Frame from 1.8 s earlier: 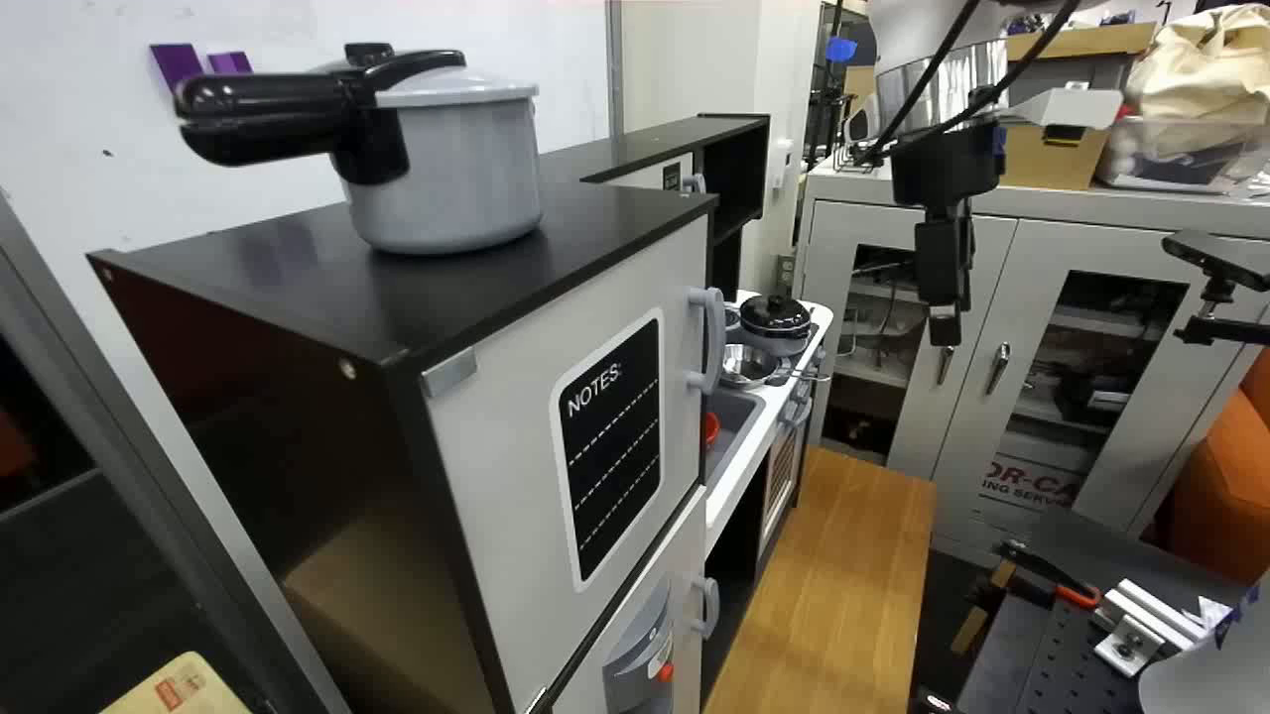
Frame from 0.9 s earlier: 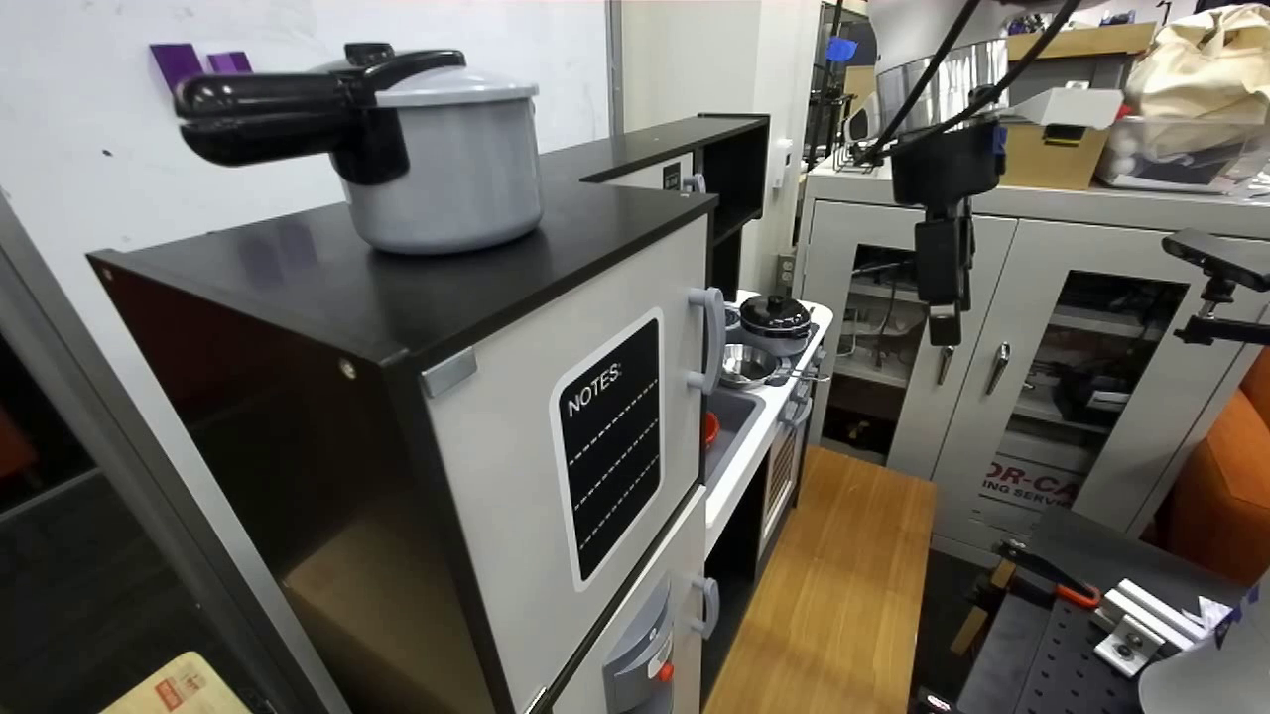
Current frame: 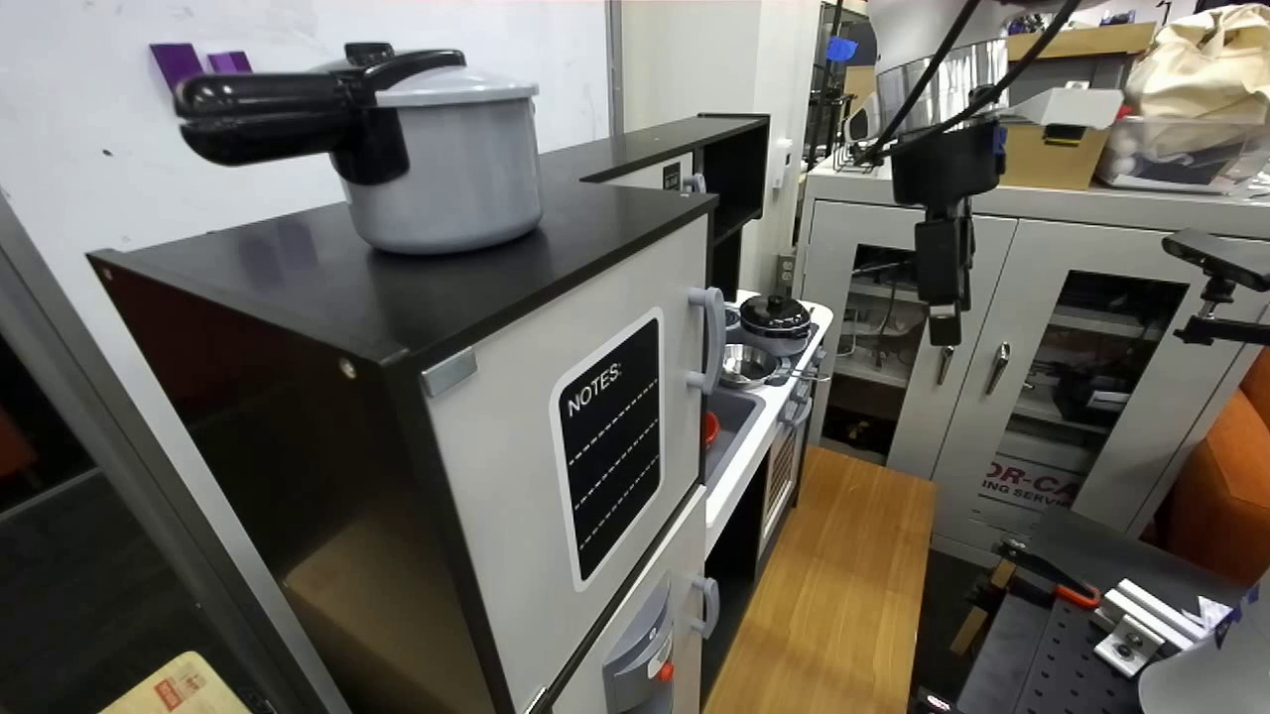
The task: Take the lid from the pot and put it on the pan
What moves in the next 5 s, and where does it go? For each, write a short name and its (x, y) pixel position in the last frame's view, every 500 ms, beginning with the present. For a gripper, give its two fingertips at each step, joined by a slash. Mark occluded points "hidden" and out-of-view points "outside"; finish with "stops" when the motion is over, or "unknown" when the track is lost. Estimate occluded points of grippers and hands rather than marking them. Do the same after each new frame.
gripper: (953, 310)/(946, 342) (891, 304)/(876, 333) (859, 265)/(833, 287) (857, 265)/(832, 288) (857, 266)/(832, 289) (859, 268)/(831, 289) (852, 262)/(822, 282) (852, 262)/(823, 281) (840, 261)/(811, 282) (822, 256)/(792, 277) (820, 272)/(789, 292)

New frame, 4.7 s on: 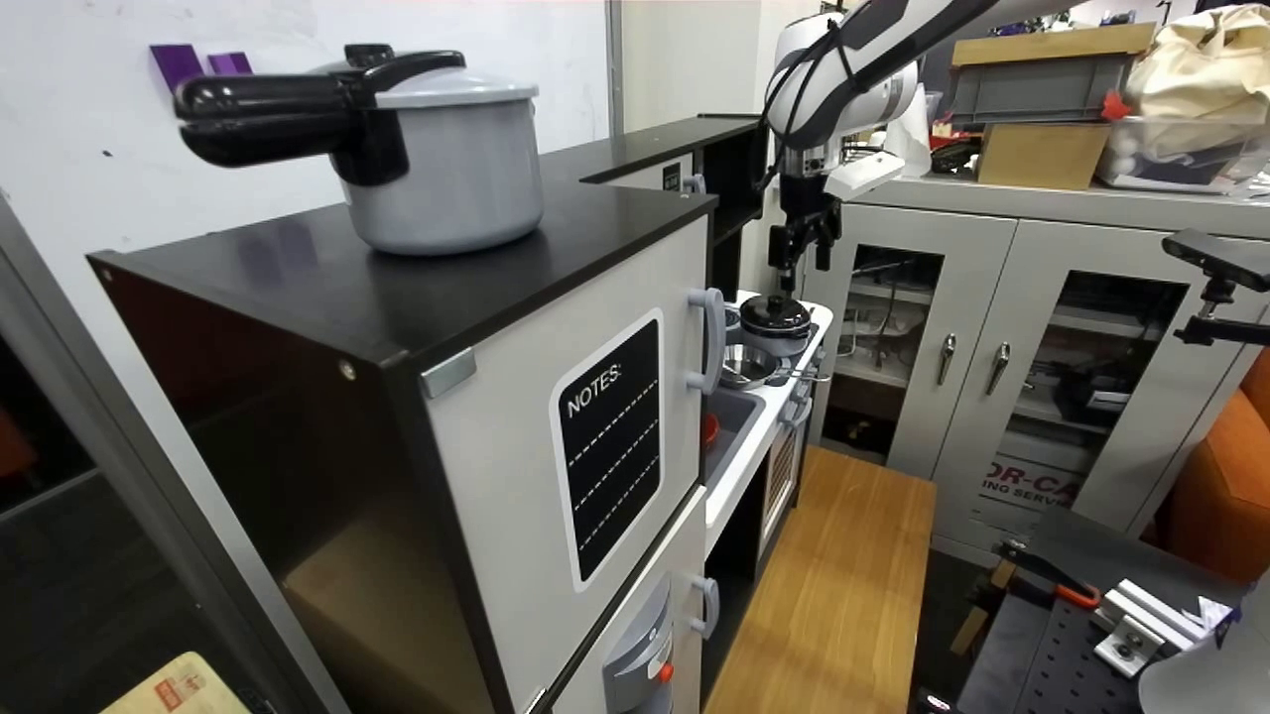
gripper: (822, 267)/(791, 288) (818, 263)/(787, 282) (817, 261)/(785, 280) (812, 264)/(780, 283) (803, 274)/(771, 294) (798, 275)/(767, 295) (795, 282)/(764, 303) (794, 286)/(763, 306) (790, 292)/(762, 310) (784, 294)/(771, 302) (785, 294)/(774, 301)

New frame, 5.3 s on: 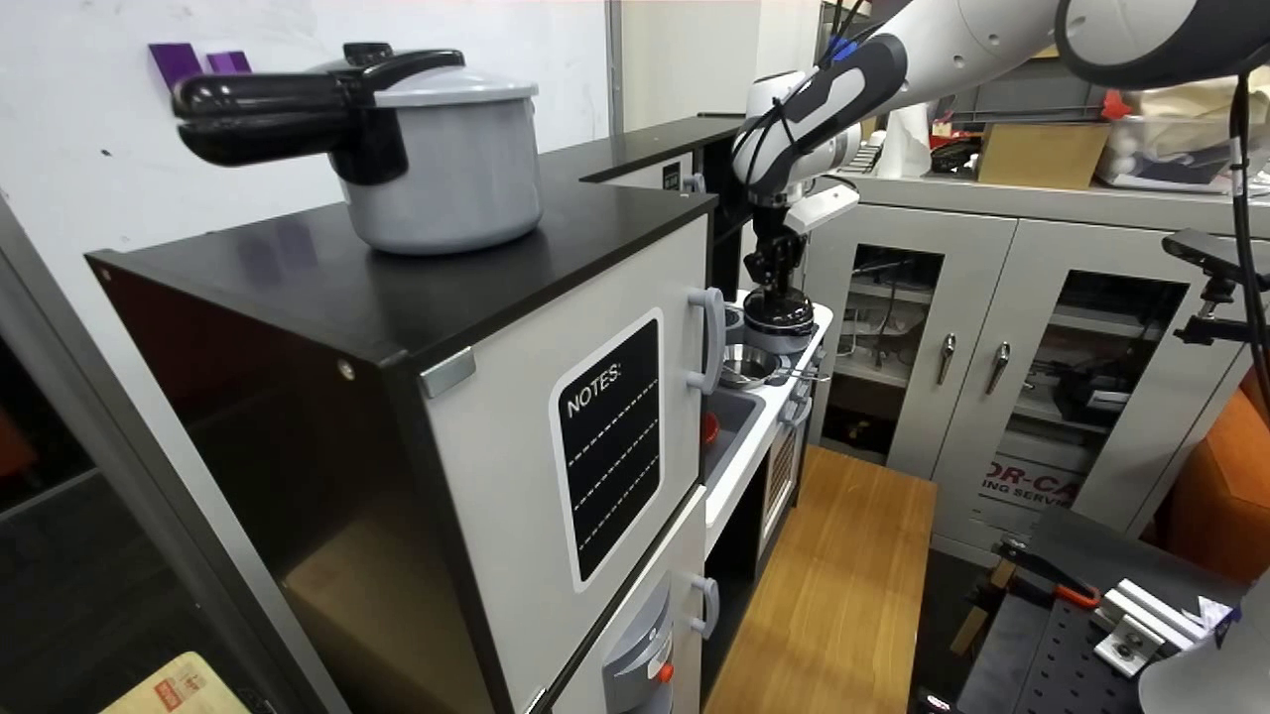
black pot lid: (778, 305) (770, 289) (760, 293) (754, 301) (758, 313) (759, 322) (751, 337) (743, 351) stops
gripper: (783, 291)/(772, 298) (772, 276)/(762, 283) (760, 271)/(751, 278) (750, 285)/(743, 294) (763, 298)/(757, 307) (764, 310)/(758, 319) (756, 324)/(749, 333) (747, 336)/(740, 345) (737, 331)/(730, 340) (739, 334)/(732, 343) (743, 341)/(735, 350)

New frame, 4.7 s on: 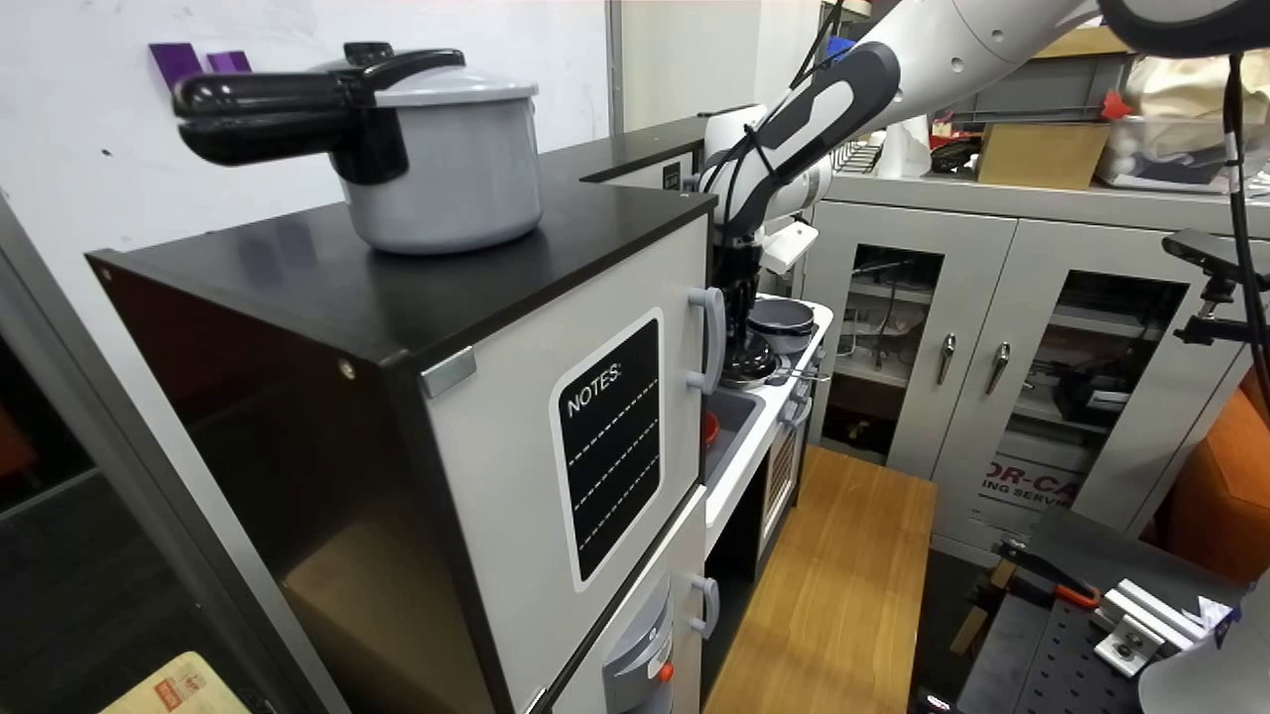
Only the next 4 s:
gripper: (740, 336)/(732, 345) (743, 344)/(735, 352) (745, 340)/(733, 354) (746, 339)/(732, 355) (749, 308)/(727, 332) (777, 283)/(754, 306) (833, 265)/(804, 287) (871, 282)/(833, 304) (874, 286)/(835, 307)

